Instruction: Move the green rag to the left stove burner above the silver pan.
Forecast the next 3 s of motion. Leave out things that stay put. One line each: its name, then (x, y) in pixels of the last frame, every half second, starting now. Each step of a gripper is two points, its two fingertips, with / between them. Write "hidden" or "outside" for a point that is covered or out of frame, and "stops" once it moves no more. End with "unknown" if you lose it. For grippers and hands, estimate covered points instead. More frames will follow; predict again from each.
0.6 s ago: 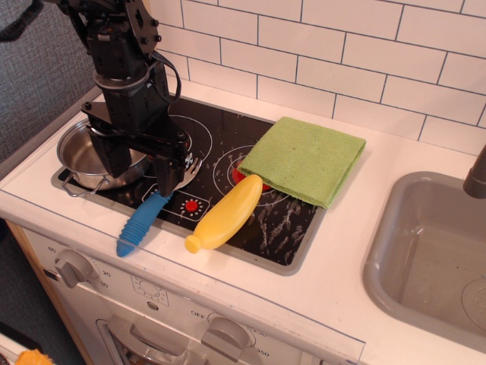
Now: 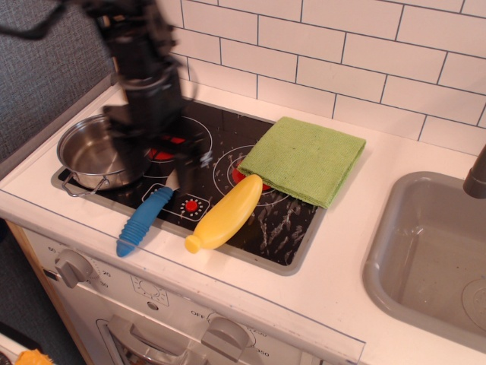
green rag: (303, 160) (302, 159) (302, 157) (301, 155) (233, 135) (191, 125) (195, 125)
black robot gripper: (135, 175)/(185, 190) (181, 165)/(230, 181) (227, 156)/(274, 173) (273, 146)/(318, 164) (214, 126)/(255, 140) (166, 114)/(208, 126) (172, 106)/(215, 117)

